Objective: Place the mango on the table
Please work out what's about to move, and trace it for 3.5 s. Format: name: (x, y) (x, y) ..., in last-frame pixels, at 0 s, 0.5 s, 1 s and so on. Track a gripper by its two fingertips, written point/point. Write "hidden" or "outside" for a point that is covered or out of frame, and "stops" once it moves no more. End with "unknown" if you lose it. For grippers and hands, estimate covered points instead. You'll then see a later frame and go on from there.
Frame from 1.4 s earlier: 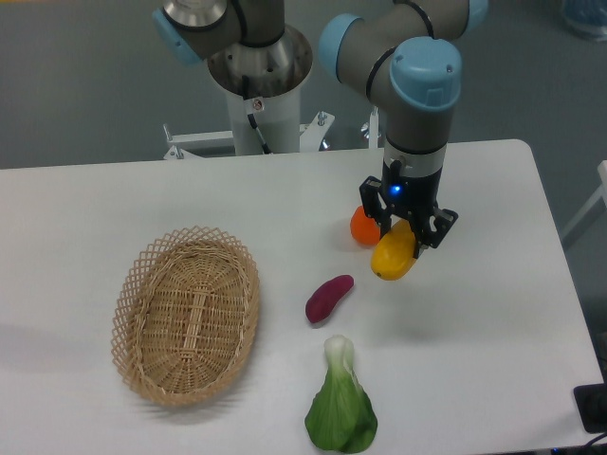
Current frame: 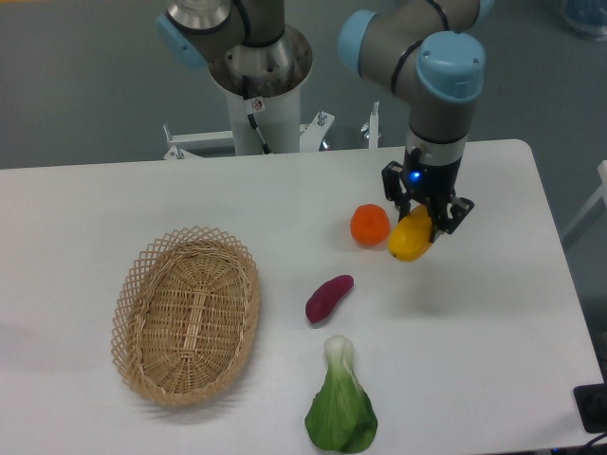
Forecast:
yellow mango: (413, 233) (439, 227) (440, 284) (422, 296) (404, 308) (395, 313) stops
gripper: (430, 238)/(405, 224) (457, 227)/(431, 214) (460, 285)/(434, 273) (434, 317)/(410, 302) (412, 315)/(389, 300) (425, 319)/(382, 291) (435, 318)/(390, 290) (452, 307)/(405, 280)

